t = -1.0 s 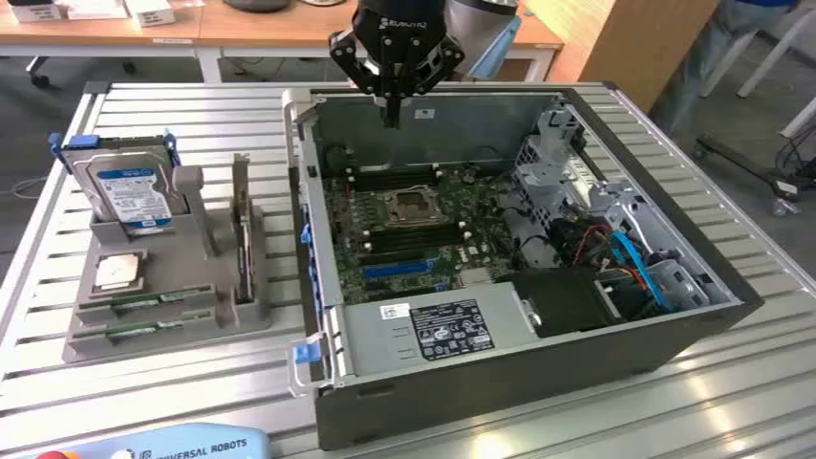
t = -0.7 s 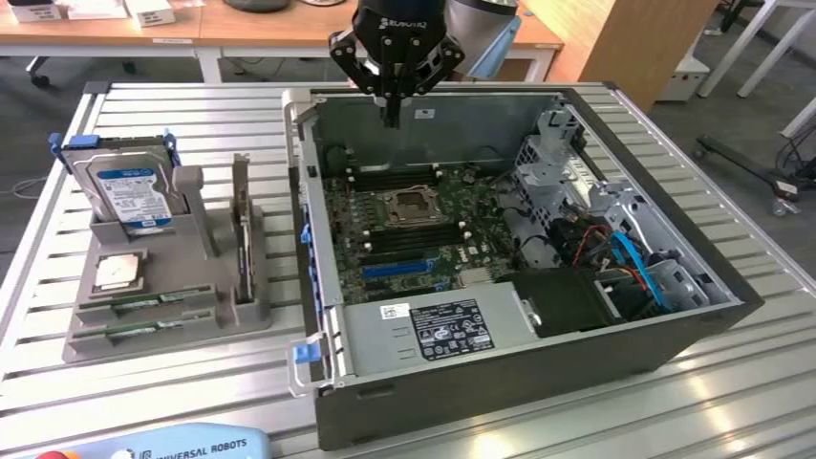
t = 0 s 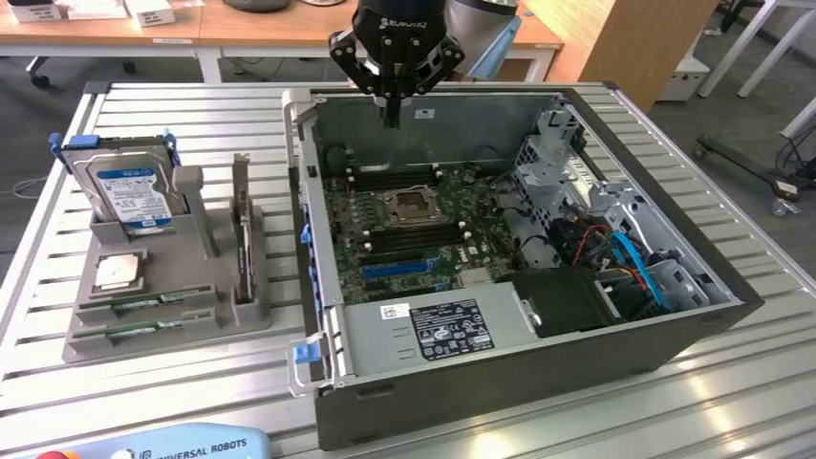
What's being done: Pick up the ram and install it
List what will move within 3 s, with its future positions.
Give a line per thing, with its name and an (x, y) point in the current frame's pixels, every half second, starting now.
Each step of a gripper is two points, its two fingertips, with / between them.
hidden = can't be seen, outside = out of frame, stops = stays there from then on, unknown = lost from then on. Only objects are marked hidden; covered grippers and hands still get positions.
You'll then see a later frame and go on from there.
gripper: (390, 121)/(390, 121) (388, 121)/(387, 121) (383, 122)/(383, 122) (377, 122)/(377, 122) (370, 122)/(369, 122) (360, 122)/(360, 122) (350, 123)/(350, 123)

